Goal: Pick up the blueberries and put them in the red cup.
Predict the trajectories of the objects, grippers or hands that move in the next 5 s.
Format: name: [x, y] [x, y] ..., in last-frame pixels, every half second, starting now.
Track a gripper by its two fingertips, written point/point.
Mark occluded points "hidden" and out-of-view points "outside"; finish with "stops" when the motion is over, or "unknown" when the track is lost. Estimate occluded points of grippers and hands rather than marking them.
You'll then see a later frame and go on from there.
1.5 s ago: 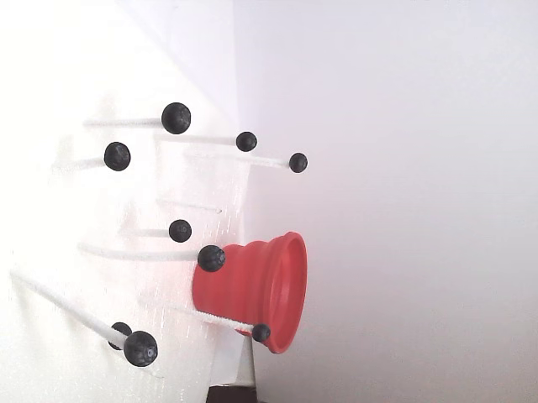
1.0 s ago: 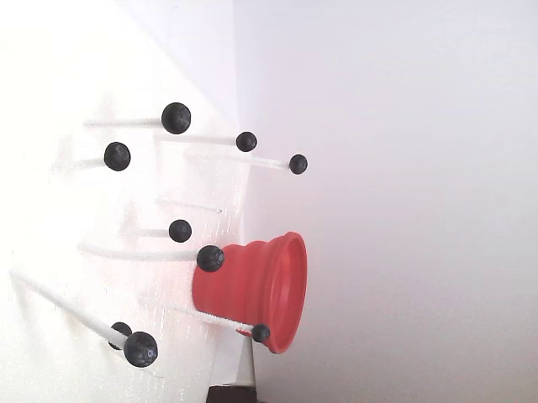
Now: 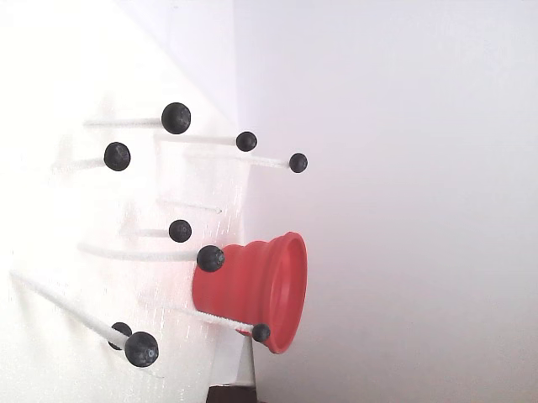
gripper with pink fingertips: outside outside outside outside outside outside outside [415, 401]/[432, 396] [355, 401]/[384, 388] [276, 401]/[321, 382] [210, 400]/[268, 378]

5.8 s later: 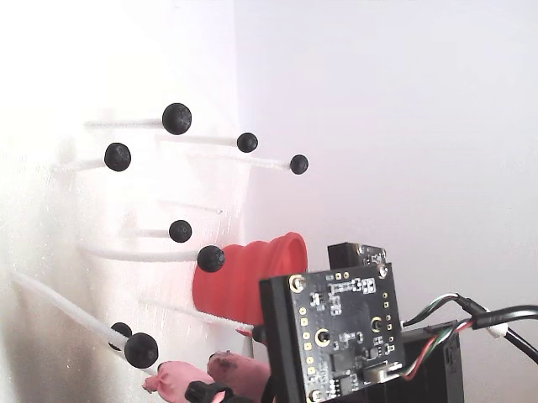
blueberry: [141, 349] [141, 349] [141, 349] [141, 351] [142, 355] [153, 366] [176, 380] [230, 382] [277, 383] [324, 367] [351, 364]
gripper with pink fingertips: [149, 384]/[210, 365] [116, 373]/[178, 357] [98, 359]/[161, 345] [92, 355]/[149, 342] [94, 357]/[145, 345] [104, 370]/[153, 356] [125, 386]/[174, 371] [184, 387]/[227, 374] [235, 385]/[273, 377] [296, 365]/[325, 368] [336, 362]/[356, 369]

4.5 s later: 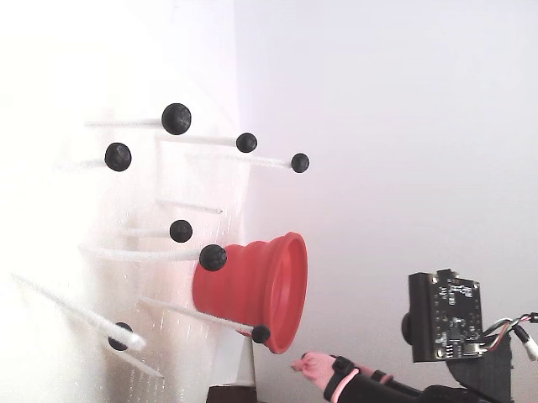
blueberry: [324, 367] [351, 364] [380, 356] [397, 355] [405, 349] [405, 341] [392, 335] [374, 328] [359, 320] hidden hidden
gripper with pink fingertips: [296, 365]/[325, 368] [336, 362]/[356, 369] [365, 353]/[380, 366] [382, 343]/[396, 365] [391, 332]/[403, 359] [393, 323]/[403, 352] [381, 318]/[390, 347] [363, 311]/[372, 340] [354, 303]/[363, 331] [357, 293]/[366, 321] [361, 284]/[371, 313]

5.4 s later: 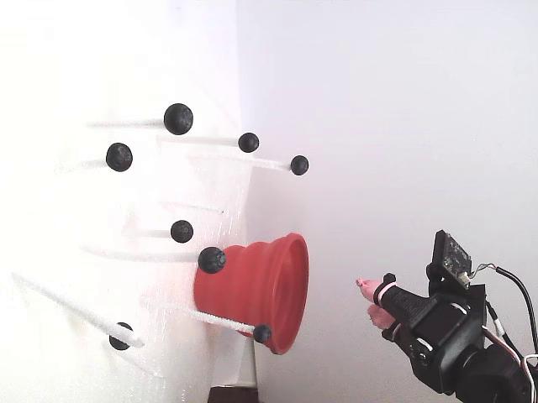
gripper with pink fingertips: [359, 283]/[370, 311] [335, 291]/[347, 320] [310, 300]/[325, 328] [294, 305]/[310, 334] [294, 303]/[310, 333] [277, 307]/[295, 335] [258, 316]/[274, 342] [249, 318]/[266, 344] [244, 320]/[263, 345] [241, 323]/[260, 346] [240, 328]/[258, 348]

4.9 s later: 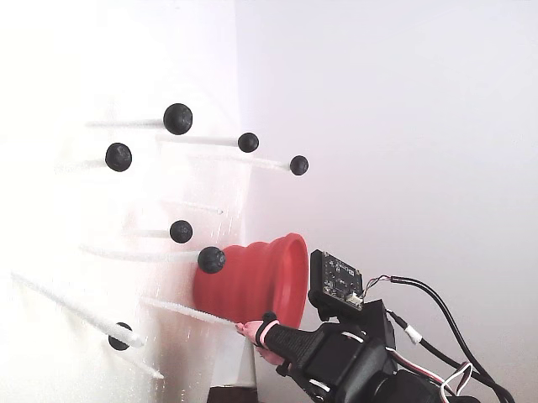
blueberry: [261, 337] [264, 340] [280, 340] [304, 339] [327, 333] [341, 324] [349, 314] [320, 307] hidden hidden hidden
gripper with pink fingertips: [240, 327]/[257, 348] [244, 330]/[261, 350] [260, 329]/[276, 350] [285, 328]/[299, 349] [309, 321]/[321, 344] [325, 310]/[336, 334] [335, 301]/[344, 324] [329, 297]/[338, 322] [326, 290]/[336, 317] [328, 280]/[339, 307] [330, 270]/[342, 298]

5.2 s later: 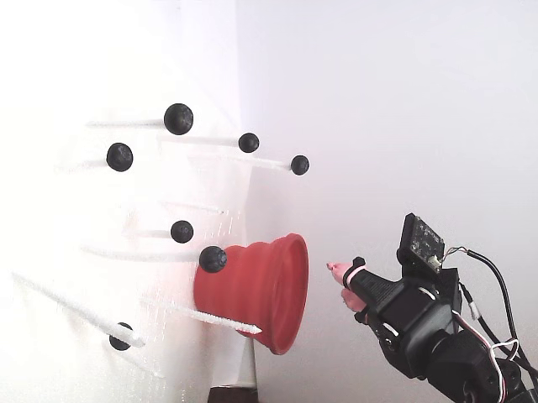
gripper with pink fingertips: [330, 266]/[343, 294] [311, 260]/[325, 288] [324, 232]/[340, 262] [328, 217]/[343, 249] [319, 210]/[335, 243] [310, 204]/[327, 238] [308, 186]/[325, 220] [306, 168]/[322, 203] [301, 155]/[318, 191] [292, 152]/[309, 186] [283, 148]/[300, 182]

